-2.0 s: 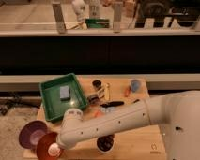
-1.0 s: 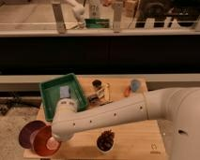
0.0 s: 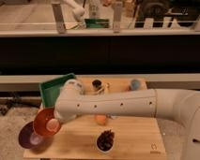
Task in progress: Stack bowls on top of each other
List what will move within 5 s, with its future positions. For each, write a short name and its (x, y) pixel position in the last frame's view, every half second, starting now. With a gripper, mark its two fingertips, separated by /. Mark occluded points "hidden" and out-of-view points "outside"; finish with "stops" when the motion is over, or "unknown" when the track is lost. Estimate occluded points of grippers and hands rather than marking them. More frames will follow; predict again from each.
red-orange bowl: (47, 122) (45, 123) (42, 123) (39, 124) (37, 125) (34, 126) (31, 127) (31, 126) (32, 125) stops
robot's right gripper: (63, 120)/(61, 120) (59, 113)/(57, 113) (56, 114)/(53, 115) (51, 119)/(50, 119) (49, 122)/(47, 122) (47, 123)/(45, 123) (46, 123)/(45, 123) (46, 122)/(45, 123) (47, 122)/(43, 123) (48, 122)/(42, 123) (50, 122)/(42, 123)

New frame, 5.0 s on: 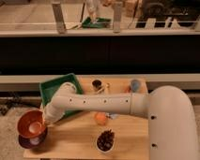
red-orange bowl: (32, 124) (33, 124) (33, 123) (31, 125) (35, 131) (36, 132) stops
robot's right gripper: (50, 122)/(42, 123) (50, 122)/(43, 122) (50, 121)/(44, 122) (55, 121)/(33, 124) (56, 121)/(32, 124) stops

